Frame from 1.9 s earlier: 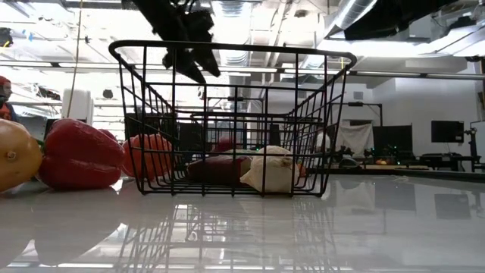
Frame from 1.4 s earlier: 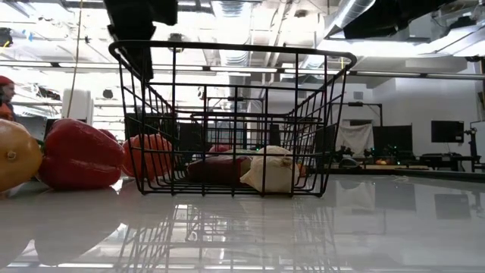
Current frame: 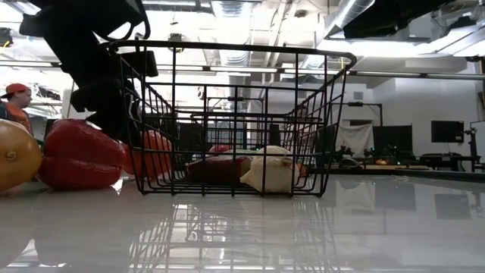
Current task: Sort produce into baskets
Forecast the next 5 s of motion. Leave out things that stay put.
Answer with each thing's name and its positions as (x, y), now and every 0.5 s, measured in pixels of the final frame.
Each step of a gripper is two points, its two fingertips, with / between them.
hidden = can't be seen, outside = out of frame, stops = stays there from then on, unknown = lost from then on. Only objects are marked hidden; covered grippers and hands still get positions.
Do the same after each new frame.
orange-red ribbed tomato: (148, 155) (147, 156) (143, 157) (134, 157) (128, 157) (123, 157) (121, 157) (129, 148) (160, 107) (190, 67) (200, 86)
robot's left gripper: (146, 142)/(141, 149) (146, 144)/(143, 151) (145, 145)/(144, 150) (144, 120)/(142, 127) (142, 106)/(145, 110) (130, 126)/(137, 133) (115, 156)/(122, 168) (121, 154)/(127, 165) (132, 118)/(143, 130) (183, 77)/(193, 75) (190, 67)/(197, 43)

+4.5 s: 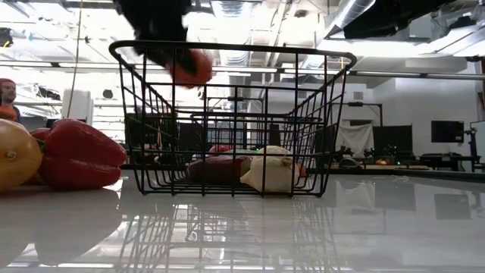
orange-red ribbed tomato: (190, 67) (200, 86) (203, 144) (204, 155) (204, 155) (204, 155) (204, 155) (204, 155) (204, 156) hidden hidden
red bell pepper: (81, 155) (81, 155) (81, 155) (80, 155) (78, 155) (78, 154) (106, 108) (167, 53) (192, 125) (194, 140) (195, 149)
yellow-orange mango: (8, 155) (8, 155) (8, 155) (6, 156) (2, 156) (1, 156) (14, 158) stops
robot's left gripper: (183, 77)/(193, 75) (190, 67)/(197, 43) (123, 55)/(116, 13) (73, 97)/(55, 63) (102, 134)/(93, 130) (91, 159)/(79, 167) (100, 117)/(95, 130) (169, 51)/(179, 53) (178, 49)/(192, 50) (133, 35)/(141, 32) (87, 66)/(93, 70)
robot's right gripper: (344, 30)/(346, 37) (344, 30)/(346, 36) (345, 31)/(346, 37) (344, 29)/(346, 36) (341, 24)/(343, 30) (340, 19)/(342, 24) (341, 21)/(343, 27) (343, 29)/(345, 35) (343, 29)/(345, 35) (342, 26)/(344, 32) (339, 11)/(341, 17)

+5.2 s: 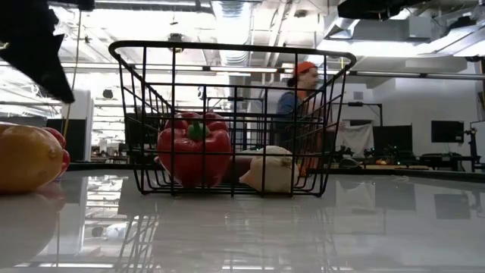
yellow-orange mango: (17, 159) (17, 159) (18, 158) (17, 158) (17, 158) (17, 155) (20, 154) (61, 68) (167, 10) (186, 11) (191, 67)
red bell pepper: (40, 154) (40, 154) (32, 154) hidden (2, 152) hidden hidden (2, 152) stops
robot's left gripper: (69, 92)/(72, 101) (54, 116)/(58, 128) (48, 147)/(55, 153) (60, 120)/(56, 121) (53, 99)/(29, 81) (64, 133)/(5, 138) (50, 157)/(4, 174) (97, 80)/(79, 86) (190, 20)/(192, 12) (207, 26)/(211, 12) (213, 27)/(214, 13)
robot's right gripper: (339, 9)/(340, 15) (339, 9)/(340, 15) (331, 13)/(333, 18) (325, 25)/(329, 28) (325, 22)/(327, 26) (324, 21)/(327, 25) (324, 21)/(327, 25) (325, 21)/(327, 25) (326, 27)/(328, 32) stops

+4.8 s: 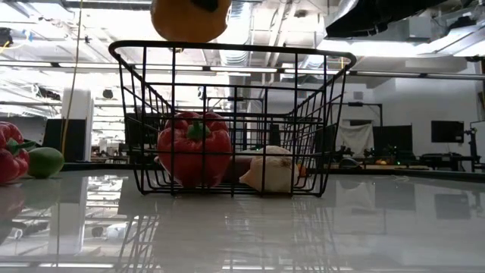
red bell pepper: (195, 149) (200, 150) (205, 152) stops
yellow-orange mango: (190, 11) (191, 152) (193, 150) stops
red bell pepper: (2, 152) (2, 152) (2, 152) (2, 152) (2, 152) (2, 152) (2, 153) (15, 142) (141, 37) (204, 92) (224, 129)
robot's left gripper: (212, 25)/(213, 12) (195, 22)/(196, 3) (12, 78)/outside outside outside outside outside (3, 163)/outside (145, 50)/(145, 46) (193, 54)/(199, 48) (145, 52)/(151, 58)
robot's right gripper: (327, 30)/(329, 35) (327, 31)/(329, 35) (326, 25)/(328, 30) (324, 14)/(326, 19) (324, 13)/(325, 18) (324, 14)/(325, 20) (324, 12)/(324, 19) (325, 15)/(325, 22) (326, 19)/(326, 26) (327, 22)/(326, 29) (327, 25)/(327, 32)

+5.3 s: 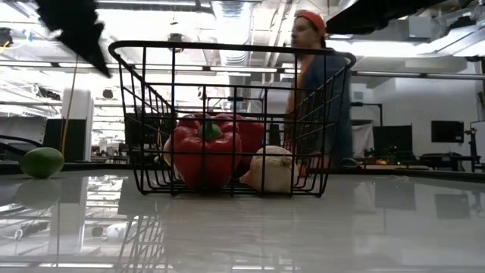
green lime: (42, 162) (42, 162) (42, 162) (35, 163) (65, 144) (121, 110) (177, 76) (207, 98) hidden hidden hidden
robot's left gripper: (107, 64)/(112, 77) (57, 131)/(55, 154) (60, 132)/(65, 142) (48, 159)/(53, 166) (45, 166)/(47, 172) (128, 90)/(135, 89) (190, 72)/(200, 70) (212, 98)/(222, 96) (217, 88)/(230, 87) (133, 57)/(134, 40) outside
robot's right gripper: (327, 25)/(327, 31) (327, 24)/(327, 31) (327, 24)/(327, 31) (327, 24)/(327, 31) (327, 24)/(327, 31) (326, 20)/(326, 28) (326, 22)/(326, 29) (327, 25)/(327, 31) (327, 26)/(327, 31) (326, 30)/(326, 34) (324, 14)/(324, 21)

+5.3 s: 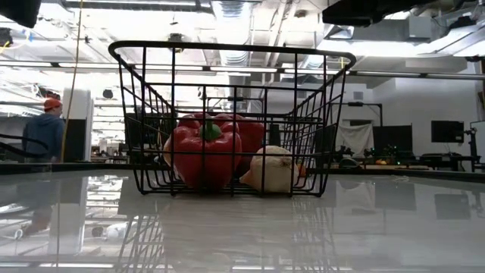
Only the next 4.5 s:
yellow lemon: hidden hidden hidden hidden hidden hidden (128, 75) (203, 72) hidden hidden
robot's left gripper: outside outside outside outside outside outside (126, 79)/(134, 76) (199, 76)/(208, 73) (209, 76)/(222, 67) (201, 43)/(208, 30)
robot's right gripper: (323, 14)/(324, 21) (323, 14)/(324, 20) (319, 19)/(319, 25) (316, 16)/(317, 22) (316, 17)/(317, 23) (316, 17)/(317, 23) (316, 16)/(317, 22) (317, 19)/(317, 24) (317, 26)/(318, 30) (338, 25)/(338, 33)

